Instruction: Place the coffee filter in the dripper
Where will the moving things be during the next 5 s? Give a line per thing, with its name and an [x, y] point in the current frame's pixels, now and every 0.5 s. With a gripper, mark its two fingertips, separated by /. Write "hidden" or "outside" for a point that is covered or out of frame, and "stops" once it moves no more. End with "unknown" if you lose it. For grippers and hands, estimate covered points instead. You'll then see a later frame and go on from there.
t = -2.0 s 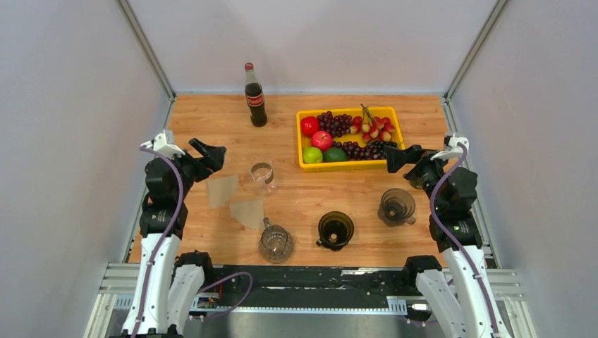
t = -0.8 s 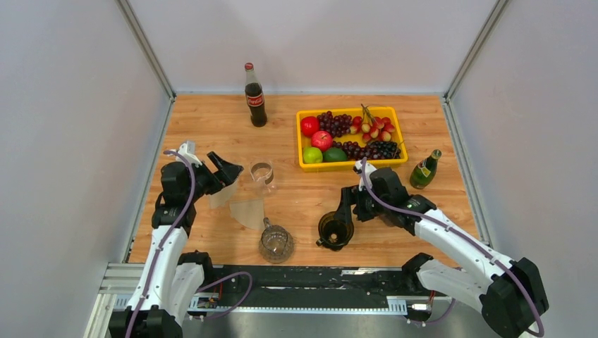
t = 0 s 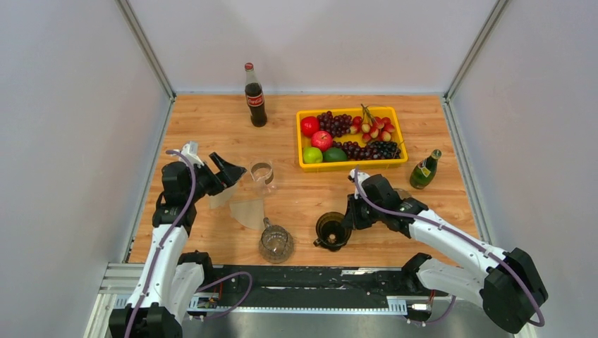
dark olive glass dripper: [333, 232] [324, 213] [325, 205] [324, 204] [323, 203] [322, 195] [310, 178] [265, 149] [254, 144] [257, 150] [259, 153]
robot's left gripper: [228, 178]/[244, 169] [260, 179]/[276, 183] [294, 196]/[308, 213] [305, 199]/[318, 216] [311, 207]/[313, 210] [310, 201]/[312, 204] [298, 188]/[301, 190] [260, 159]/[263, 159] [249, 157]/[252, 157] [253, 164]/[257, 164] [256, 166]/[259, 166]
robot's right gripper: [342, 224]/[343, 224] [336, 207]/[337, 207] [338, 198]/[338, 198] [336, 198]/[337, 198] [335, 196]/[335, 197] [330, 182]/[347, 184] [363, 157]/[392, 165] [365, 167]/[394, 174] stops

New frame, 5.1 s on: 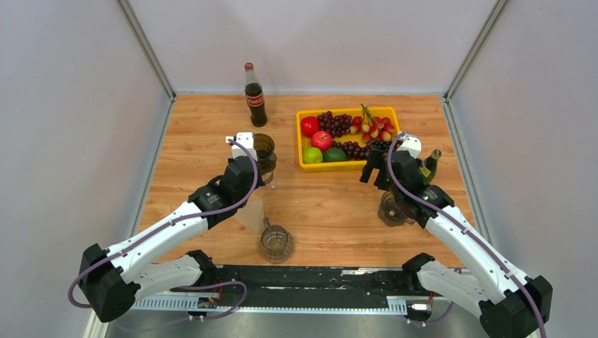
robot's left gripper: [256, 166]/[259, 166] [256, 168]/[259, 168] [253, 169]/[258, 170] [247, 172]/[266, 174] [240, 171]/[268, 172] [221, 168]/[250, 163] [201, 180]/[227, 167] [215, 212]/[238, 199] [227, 220]/[245, 207] [236, 215]/[251, 203] [243, 213]/[256, 203]
robot's right gripper: [364, 169]/[392, 175] [364, 169]/[392, 175] [364, 169]/[392, 175] [364, 170]/[392, 176] [363, 170]/[391, 176] [362, 171]/[390, 176] [359, 172]/[386, 176] [329, 188]/[352, 190] [311, 194]/[331, 197] [299, 202]/[317, 204] [285, 203]/[302, 205]

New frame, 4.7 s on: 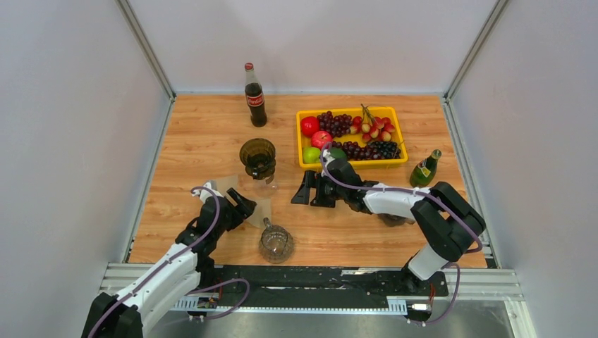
brown paper coffee filter: [257, 212] [259, 211] [261, 211] [263, 211] [264, 211] [264, 211] [264, 210] [264, 208] [274, 201] [310, 173] [311, 181]
robot's left gripper: [240, 214]/[254, 203] [245, 213]/[258, 203] [231, 212]/[244, 201] [242, 209]/[251, 202] [251, 208]/[259, 202] [253, 211]/[260, 205] [259, 213]/[264, 209] [260, 214]/[266, 209] [254, 209]/[265, 201] [261, 196]/[272, 193] [289, 183]/[298, 186]
robot's right gripper: [292, 201]/[310, 203] [280, 203]/[297, 206] [275, 205]/[291, 207] [268, 209]/[282, 211] [267, 208]/[280, 210] [267, 208]/[279, 210] [265, 210]/[277, 211] [271, 210]/[273, 210] [278, 201]/[279, 201] [322, 177]/[323, 177] [322, 187]/[323, 187]

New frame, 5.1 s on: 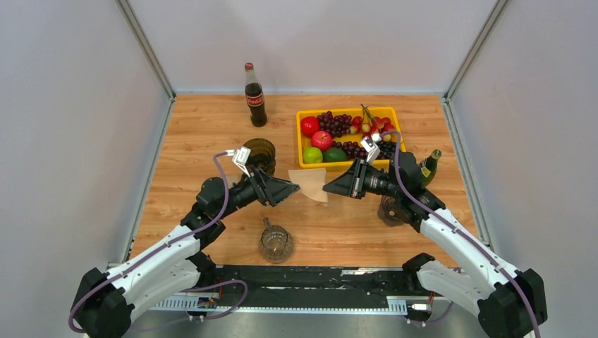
brown paper coffee filter: [310, 184] [310, 184] [310, 183] [310, 184] [309, 184] [310, 187] [312, 189] [313, 183] [336, 207] [340, 208] [341, 206]
robot's left gripper: [290, 182]/[298, 185] [292, 183]/[295, 186] [294, 187]/[294, 188] [295, 188]/[295, 188] [297, 188]/[297, 188] [308, 185]/[308, 185] [308, 185]/[308, 185] [294, 184]/[294, 184] [289, 187]/[296, 191] [283, 187]/[298, 196] [272, 192]/[289, 200]
robot's right gripper: [323, 187]/[324, 187] [324, 187]/[324, 187] [324, 186]/[324, 186] [323, 188]/[324, 188] [323, 187]/[323, 187] [321, 192]/[321, 192] [322, 191]/[322, 191] [325, 185]/[325, 185] [325, 185]/[325, 186] [327, 193]/[345, 195] [335, 220]/[356, 217]

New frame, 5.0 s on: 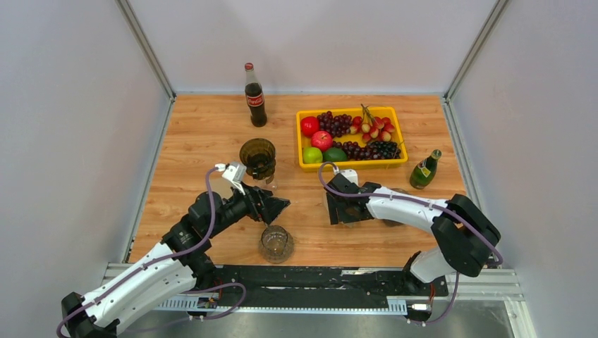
brown paper coffee filter: [341, 206] [341, 203] [330, 192] [316, 192] [313, 195] stops
robot's left gripper: [272, 192]/[289, 200] [271, 192]/[288, 200] [272, 192]/[289, 199] [288, 186]/[302, 197] [290, 185]/[302, 195] [285, 182]/[297, 192] [286, 183]/[298, 193] [289, 184]/[300, 192] [290, 184]/[300, 191] [297, 189]/[302, 193] [303, 192]/[303, 192]
robot's right gripper: [336, 220]/[356, 217] [343, 217]/[347, 216] [335, 207]/[336, 207] [323, 209]/[324, 208] [322, 214]/[323, 213] [322, 212]/[322, 212] [321, 210]/[322, 210] [320, 210]/[321, 210] [320, 209]/[321, 209] [320, 209]/[321, 208] [318, 206]/[322, 204]

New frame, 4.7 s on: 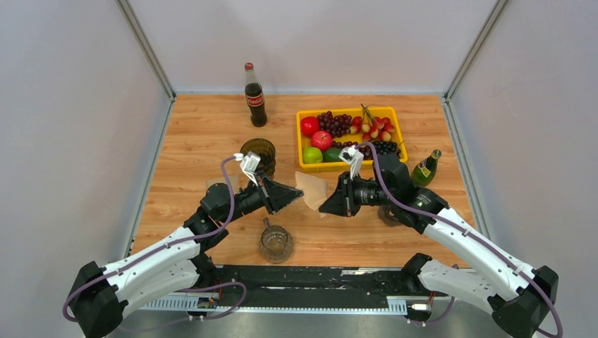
brown paper coffee filter: [312, 190] [311, 190] [314, 189] [311, 191] [312, 197] [311, 202] [308, 206] stops
robot's right gripper: [319, 208]/[320, 208] [317, 201]/[330, 193] [309, 199]/[320, 187] [309, 200]/[316, 193] [312, 196]/[313, 195] [315, 200]/[315, 199] [312, 204]/[312, 203] stops

